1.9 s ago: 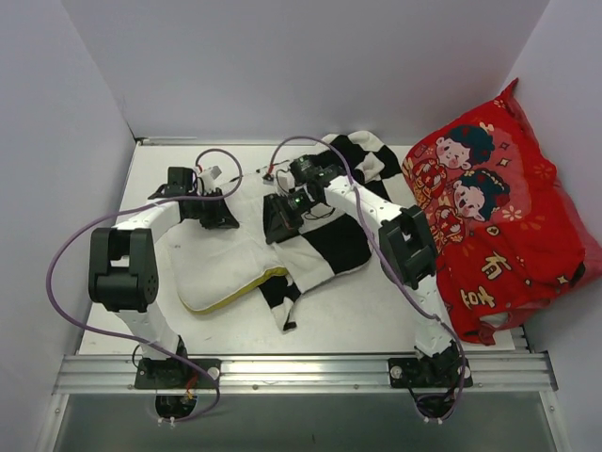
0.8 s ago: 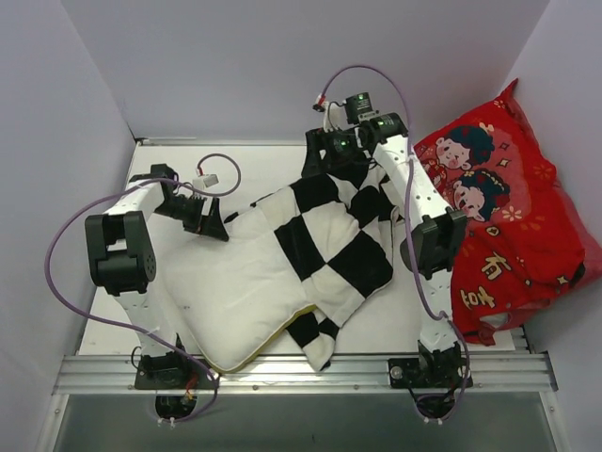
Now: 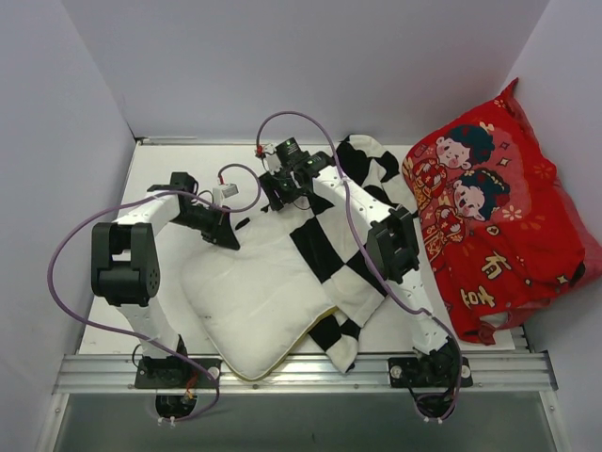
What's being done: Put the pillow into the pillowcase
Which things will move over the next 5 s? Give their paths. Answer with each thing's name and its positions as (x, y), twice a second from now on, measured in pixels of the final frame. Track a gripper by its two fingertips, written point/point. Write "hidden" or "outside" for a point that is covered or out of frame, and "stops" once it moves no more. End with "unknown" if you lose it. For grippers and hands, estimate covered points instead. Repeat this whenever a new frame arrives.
white pillow with yellow edge: (265, 282) (268, 273) (271, 243) (267, 240) (265, 241) (270, 233) (314, 209) (304, 217) (286, 222) (283, 220) (294, 213)
black and white checkered pillowcase: (344, 243) (337, 241) (331, 219) (324, 208) (319, 200) (321, 187) (343, 155) (356, 178) (330, 193) (321, 197) (326, 193)
robot's left gripper: (240, 247)/(240, 247) (245, 236)/(245, 236) (254, 184)/(254, 184) (206, 189)/(219, 186) (264, 258)/(274, 282) (286, 265)/(286, 265) (318, 191)/(318, 191) (252, 186)/(252, 181) (192, 206)/(206, 198) (221, 255)/(235, 240) (244, 232)/(244, 232)
robot's right gripper: (273, 209)/(286, 200) (260, 209)/(262, 208) (244, 170)/(246, 171) (262, 181)/(276, 181) (342, 259)/(362, 260) (316, 270)/(319, 271) (316, 173)/(318, 172) (274, 165)/(279, 163) (291, 172)/(315, 165) (276, 238)/(294, 216) (269, 215)/(271, 214)

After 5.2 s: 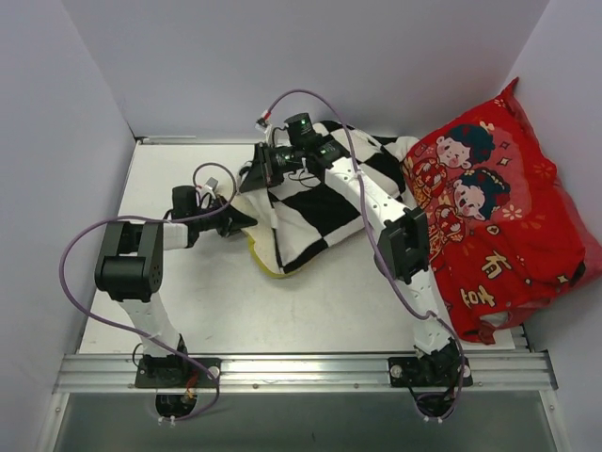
white pillow with yellow edge: (297, 211) (295, 213) (287, 218) (292, 220) (248, 169) (209, 154) (289, 234) (287, 240) (294, 243) (290, 240) (290, 237)
black and white checkered pillowcase: (327, 192) (325, 193) (317, 200) (327, 196) (268, 175) (204, 183) (245, 263) (232, 268) (227, 262) (223, 253) (216, 247)
robot's left gripper: (257, 222)/(257, 222) (255, 221)/(255, 221) (214, 231)/(220, 221) (248, 237)/(249, 234) (200, 119)/(200, 119) (265, 85)/(265, 85) (317, 207)/(317, 207) (305, 189)/(311, 201) (223, 218)/(241, 222) (243, 195)/(258, 198) (293, 169)/(312, 180)
robot's right gripper: (239, 193)/(240, 193) (258, 227)/(260, 229) (260, 196)/(278, 179) (262, 227)/(269, 222) (224, 145)/(227, 143) (270, 111)/(272, 109) (340, 253)/(343, 252) (377, 224)/(394, 227) (335, 226)/(351, 231) (342, 239)/(354, 246) (360, 213)/(376, 228)

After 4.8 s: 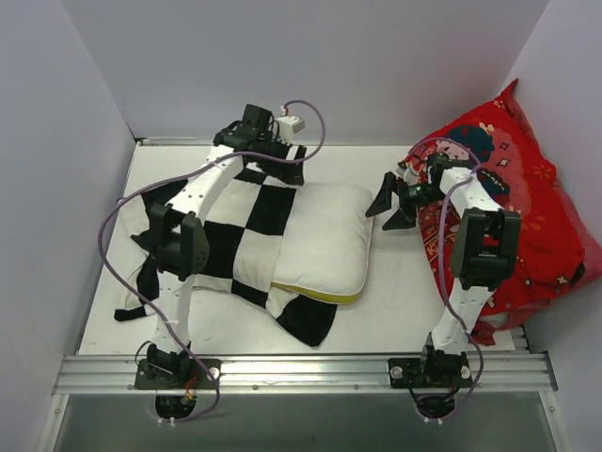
white pillow with yellow edge: (290, 237) (290, 237) (285, 240) (284, 228) (287, 217) (290, 218) (290, 224) (284, 216) (266, 245) (260, 257) (255, 259)
black and white checkered pillowcase: (216, 247) (216, 247) (213, 247) (221, 227) (226, 215) (225, 214) (224, 213) (229, 208) (209, 251) (201, 266) (194, 266)
robot's left gripper: (281, 172)/(301, 183) (288, 188)/(297, 192) (299, 187)/(300, 187) (323, 183)/(323, 183) (330, 174)/(342, 178) (255, 202)/(272, 214) (236, 245)/(250, 260) (300, 242)/(300, 242) (293, 233)/(300, 244) (262, 203)/(277, 208) (271, 199)/(275, 199)
robot's right gripper: (366, 214)/(382, 228) (353, 224)/(362, 234) (349, 235)/(352, 238) (341, 230)/(343, 233) (349, 183)/(351, 188) (346, 217)/(357, 236) (343, 234)/(352, 247) (327, 223)/(327, 227) (316, 247)/(318, 250) (330, 227)/(344, 240) (313, 222)/(320, 229)

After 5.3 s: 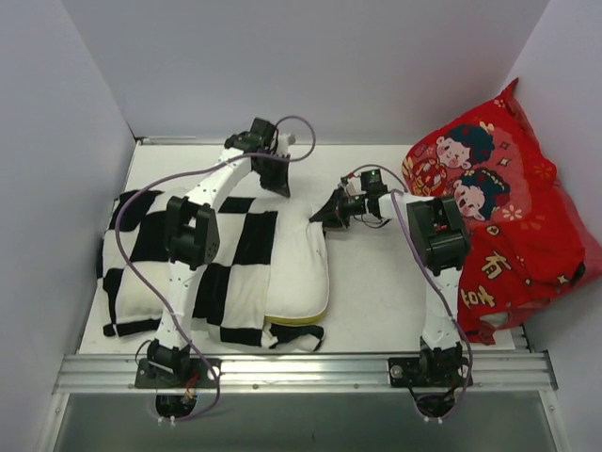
white pillow with yellow edge: (252, 261) (246, 264) (247, 269) (246, 272) (255, 248) (266, 217) (271, 205) (268, 200) (264, 195) (259, 195) (253, 206)
black and white checkered pillowcase: (190, 266) (183, 268) (180, 270) (180, 271) (196, 242) (215, 207) (218, 203) (216, 197) (214, 190) (214, 192) (216, 206)
robot's left gripper: (292, 197)/(292, 197) (337, 179)/(348, 181) (266, 188)/(286, 190) (267, 217)/(282, 219) (295, 200)/(295, 200) (326, 169)/(331, 169) (248, 199)/(261, 210) (272, 262)/(263, 286) (299, 267)/(288, 283) (356, 243)/(356, 243) (324, 204)/(327, 224)
robot's right gripper: (309, 222)/(311, 225) (317, 200)/(318, 203) (315, 241)/(317, 243) (316, 244)/(318, 246) (310, 240)/(312, 243) (329, 183)/(331, 188) (344, 212)/(359, 232) (313, 233)/(318, 242) (308, 222)/(309, 226) (290, 202)/(291, 206) (297, 239)/(299, 242)

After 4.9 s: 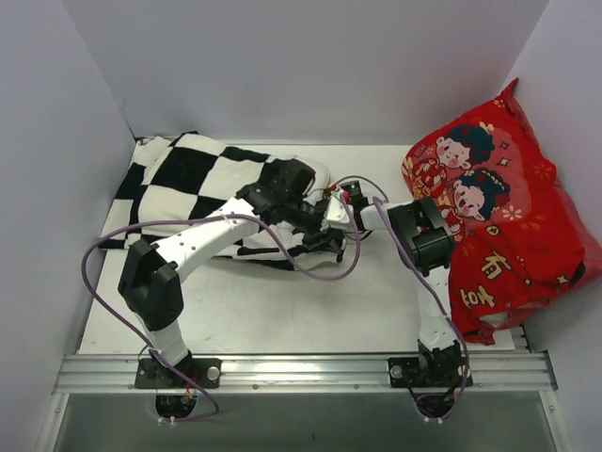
white pillow with yellow edge: (252, 202) (256, 215) (255, 215) (250, 216) (248, 214) (253, 205) (259, 195) (262, 192) (262, 191) (256, 211) (255, 211)
black and white checkered pillowcase: (214, 201) (219, 216) (224, 216) (223, 217) (226, 215) (239, 205) (247, 196) (251, 194) (250, 192) (241, 211) (241, 211)
robot's left gripper: (344, 237)/(341, 251) (275, 163)/(292, 173) (283, 166)/(299, 174) (286, 174)/(293, 177) (316, 169)/(316, 169) (329, 164)/(329, 164) (344, 156)/(344, 156) (345, 166)/(345, 166) (345, 150)/(345, 150) (293, 158)/(310, 165) (287, 239)/(300, 253)
robot's right gripper: (295, 235)/(297, 238) (299, 248)/(313, 259) (330, 186)/(345, 200) (313, 204)/(315, 206) (301, 192)/(303, 195) (304, 182)/(305, 185) (310, 170)/(310, 173) (307, 175)/(307, 178) (310, 180)/(314, 185) (351, 203)/(363, 220) (310, 234)/(319, 248)

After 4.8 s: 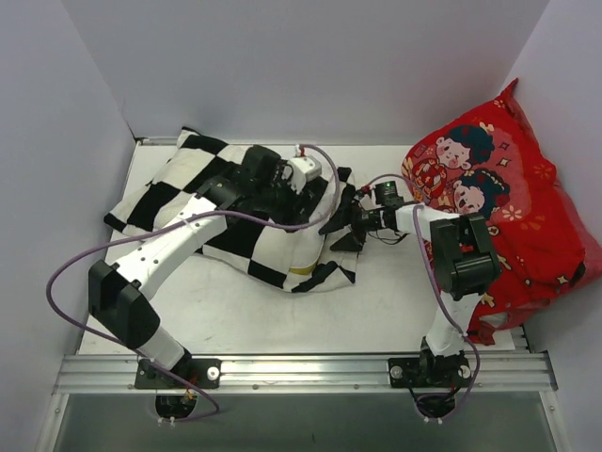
white pillow with yellow edge: (256, 211) (254, 212) (250, 190) (245, 208) (238, 222) (226, 224) (214, 228) (209, 229) (214, 228) (227, 223) (236, 217)
black and white checkered pillowcase: (241, 211) (241, 212) (243, 195) (237, 210) (232, 222) (228, 224) (225, 231) (222, 234) (225, 233) (232, 230) (236, 226)
robot's left gripper: (294, 209)/(308, 224) (278, 252)/(288, 262) (333, 196)/(333, 196) (296, 236)/(299, 239) (282, 182)/(300, 201) (291, 209)/(292, 210) (263, 210)/(279, 220) (266, 200)/(286, 219) (276, 208)/(276, 208) (300, 193)/(300, 193) (299, 181)/(299, 181)
robot's right gripper: (321, 231)/(332, 247) (307, 238)/(310, 244) (294, 186)/(294, 190) (286, 237)/(290, 243) (326, 229)/(336, 234) (333, 249)/(339, 252) (341, 223)/(348, 226) (321, 213)/(329, 220) (317, 223)/(326, 230) (300, 218)/(310, 225) (293, 213)/(300, 219)

